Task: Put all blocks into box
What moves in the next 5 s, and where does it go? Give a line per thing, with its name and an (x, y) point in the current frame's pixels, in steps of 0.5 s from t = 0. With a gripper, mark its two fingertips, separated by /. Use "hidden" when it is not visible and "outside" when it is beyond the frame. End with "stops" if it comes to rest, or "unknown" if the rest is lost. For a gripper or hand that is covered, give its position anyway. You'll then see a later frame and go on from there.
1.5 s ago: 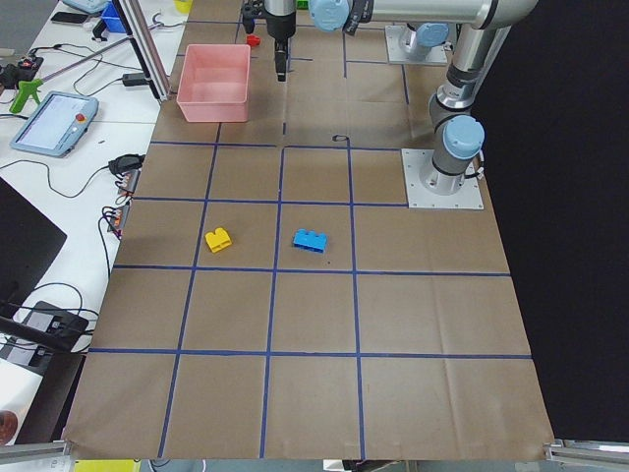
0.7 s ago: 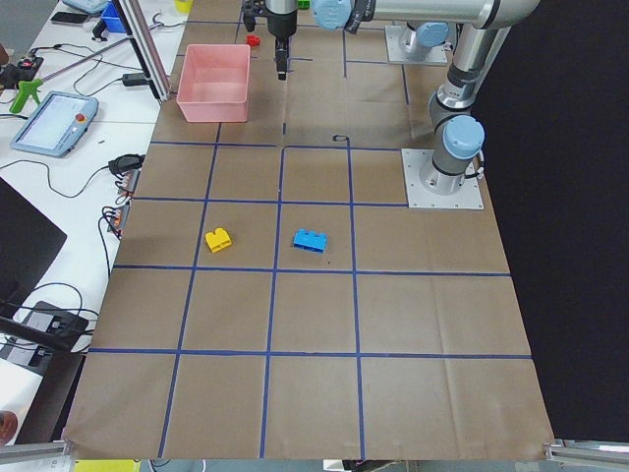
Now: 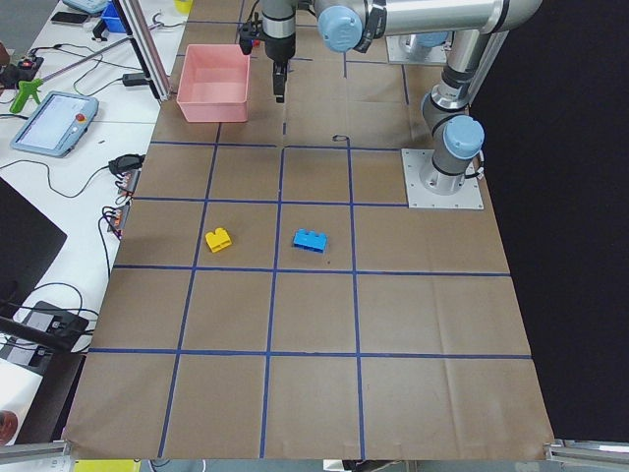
robot's left gripper: (281, 103)/(283, 82) (290, 151)/(297, 126) (316, 203)/(325, 174) (320, 226)/(328, 198) (316, 239)/(322, 213) (304, 249)/(309, 223) (299, 248)/(306, 223) (299, 251)/(306, 226) (300, 252)/(307, 227) (301, 249)/(306, 233) (301, 249)/(305, 234)
robot's right gripper: outside outside outside outside outside outside outside outside outside (303, 2)/outside (303, 6)/outside

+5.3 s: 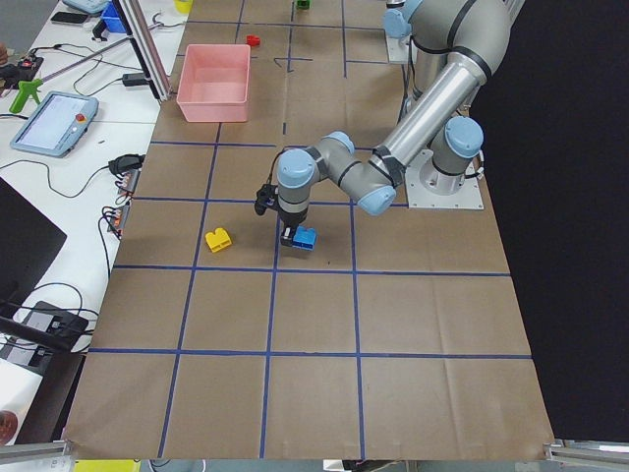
blue block: (300, 237) (276, 205) (247, 155) (214, 96) (207, 67) (213, 73) (217, 83) (221, 93) (223, 100) hidden hidden
robot's left gripper: (288, 243)/(294, 227) (263, 213)/(270, 195) (238, 171)/(241, 154) (206, 104)/(206, 90) (202, 75)/(201, 62) (209, 83)/(207, 71) (209, 85)/(207, 67) (203, 74)/(201, 54) (198, 101)/(199, 79) (198, 147)/(202, 122) (199, 190)/(201, 162)
robot's right gripper: (304, 6)/outside (303, 1)/outside outside outside outside outside outside (235, 3)/outside (214, 39)/(213, 33) (211, 56)/(209, 49) (218, 52)/(216, 40)

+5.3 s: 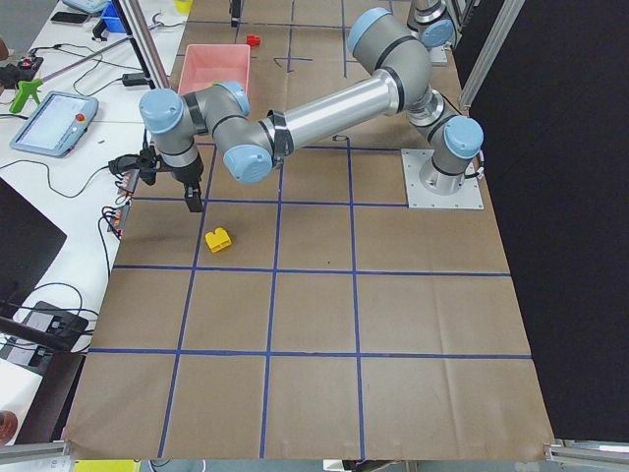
yellow block: (218, 239) (218, 239) (218, 239) (218, 239) (218, 239) (217, 239) (213, 241) (210, 206) (206, 155) (203, 103) (205, 84)
red block: (253, 40) (253, 40) (253, 40) (253, 40) (253, 40) (253, 40) (253, 40) hidden hidden hidden (258, 13)
robot's left gripper: (201, 210)/(199, 182) (208, 233)/(193, 209) (214, 245)/(198, 223) (221, 247)/(205, 227) (226, 249)/(210, 230) (228, 249)/(214, 231) (225, 248)/(214, 235) (207, 228)/(197, 214) (194, 148)/(189, 134) (203, 102)/(203, 88) (209, 85)/(209, 72)
robot's right gripper: (234, 27)/(233, 15) outside (255, 15)/(256, 1) (247, 33)/(247, 20) (244, 44)/(244, 32) (253, 50)/(253, 37) (253, 44)/(253, 35) (253, 44)/(253, 36) (251, 45)/(251, 39) (251, 39)/(252, 34) (254, 21)/(254, 16)

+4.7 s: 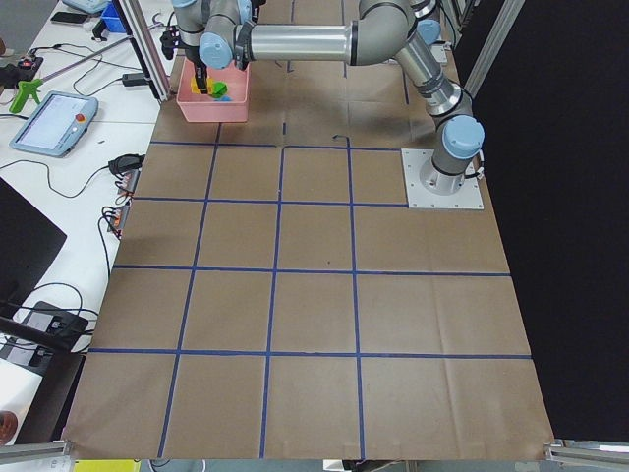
red block: hidden (258, 13) hidden hidden hidden (218, 75) (217, 70) stops
robot's left gripper: (206, 93)/(206, 80) (208, 85)/(208, 72) (201, 84)/(202, 65) (209, 84)/(211, 65) (248, 79)/(251, 59) (282, 75)/(284, 56) (285, 79)/(287, 59) stops
robot's right gripper: (252, 32)/(252, 28) (255, 15)/(255, 11) (254, 3)/outside (236, 20)/(236, 16) (212, 46)/(211, 42) (212, 53)/(210, 43) (223, 35)/(221, 23) outside outside outside outside

